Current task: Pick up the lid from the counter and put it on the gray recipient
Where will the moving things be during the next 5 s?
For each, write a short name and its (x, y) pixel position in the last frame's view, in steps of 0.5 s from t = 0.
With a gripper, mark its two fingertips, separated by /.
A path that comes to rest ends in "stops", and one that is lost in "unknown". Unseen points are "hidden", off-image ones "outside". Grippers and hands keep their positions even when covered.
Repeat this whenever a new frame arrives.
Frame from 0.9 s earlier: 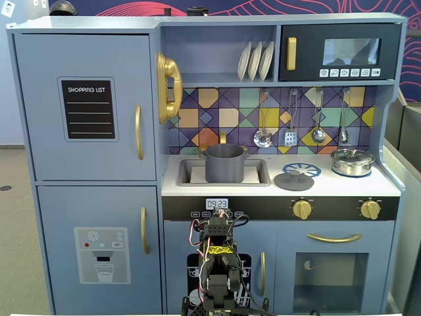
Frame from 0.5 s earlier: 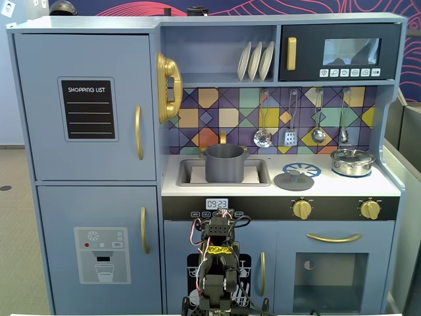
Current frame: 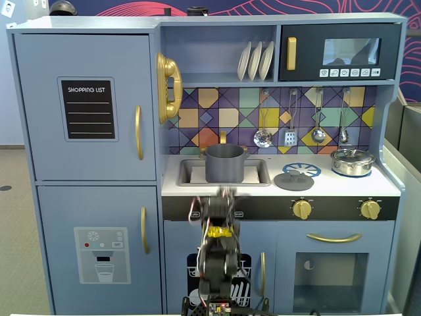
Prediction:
gray pot lid: (294, 181) (294, 181) (294, 181) (294, 181) (294, 181) (294, 181) (294, 181) (294, 181) (294, 181) (288, 165) (265, 147)
black robot gripper: (222, 209)/(228, 209) (241, 191)/(252, 190) (260, 172)/(276, 170) (279, 170)/(298, 167) (288, 172)/(306, 170) (290, 174)/(309, 173) (291, 174)/(306, 172) (291, 174)/(302, 173) (291, 174)/(298, 174) (285, 158)/(292, 158) (261, 140)/(268, 140)

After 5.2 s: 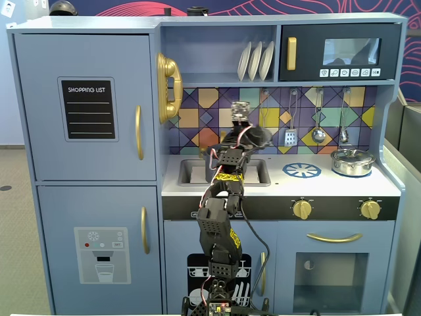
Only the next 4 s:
gray pot lid: (251, 139) (227, 144) (226, 147) stops
black robot gripper: (247, 132)/(254, 132) (224, 137)/(231, 137) (222, 140)/(229, 140) (222, 142)/(230, 142) (222, 142)/(237, 142) (217, 143)/(233, 143) (215, 190)/(223, 190) (223, 225)/(227, 225) (223, 228)/(227, 228)

